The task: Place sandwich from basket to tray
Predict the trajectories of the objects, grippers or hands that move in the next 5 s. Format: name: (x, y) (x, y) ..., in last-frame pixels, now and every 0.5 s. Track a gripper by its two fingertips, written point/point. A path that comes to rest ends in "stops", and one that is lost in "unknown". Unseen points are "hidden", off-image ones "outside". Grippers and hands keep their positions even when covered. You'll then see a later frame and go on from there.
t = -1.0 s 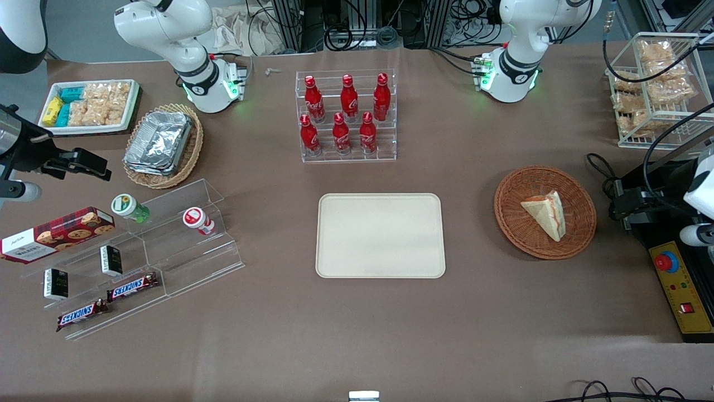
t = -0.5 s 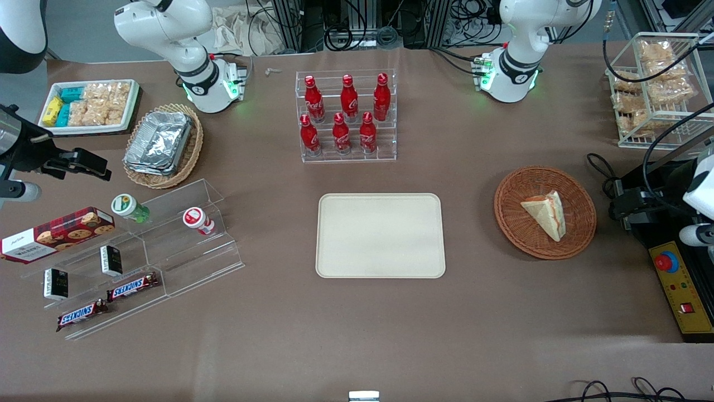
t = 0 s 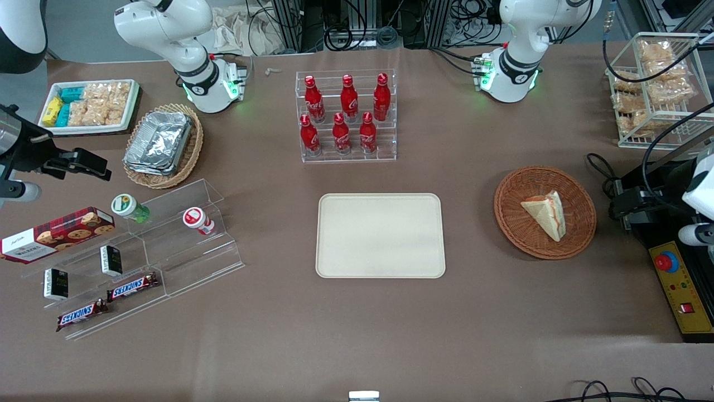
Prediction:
triangular sandwich: (546, 213) (546, 213) (546, 213) (546, 213) (546, 213) (546, 213) (546, 213) (554, 214) (573, 217) (563, 220) (499, 223)
gripper: (618, 215)/(666, 212) (610, 210)/(657, 206) (581, 203)/(622, 198) (558, 202)/(593, 195) (547, 207)/(577, 198) (539, 210)/(567, 200) (538, 214)/(557, 205) (548, 212)/(554, 209) (576, 211)/(581, 209) (566, 213)/(573, 212) (494, 212)/(500, 212)

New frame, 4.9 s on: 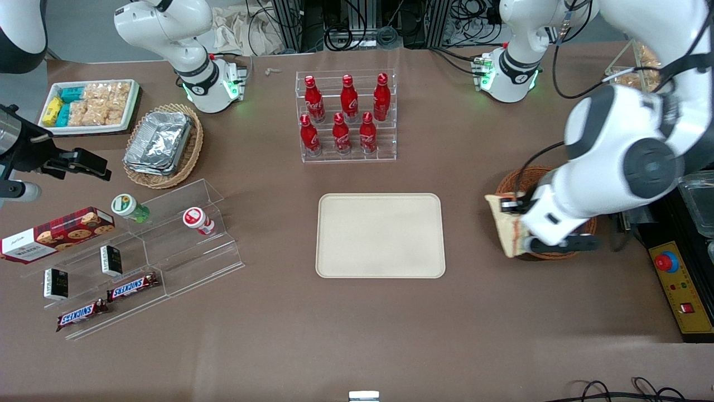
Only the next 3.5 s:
triangular sandwich: (511, 222) (451, 226) hidden hidden hidden (423, 237) stops
gripper: (508, 212)/(515, 212) (452, 221)/(458, 222) (424, 228)/(429, 229) (421, 230)/(430, 231) (418, 230)/(449, 233) (484, 225)/(522, 225) (585, 215)/(631, 221) (619, 210)/(672, 218)

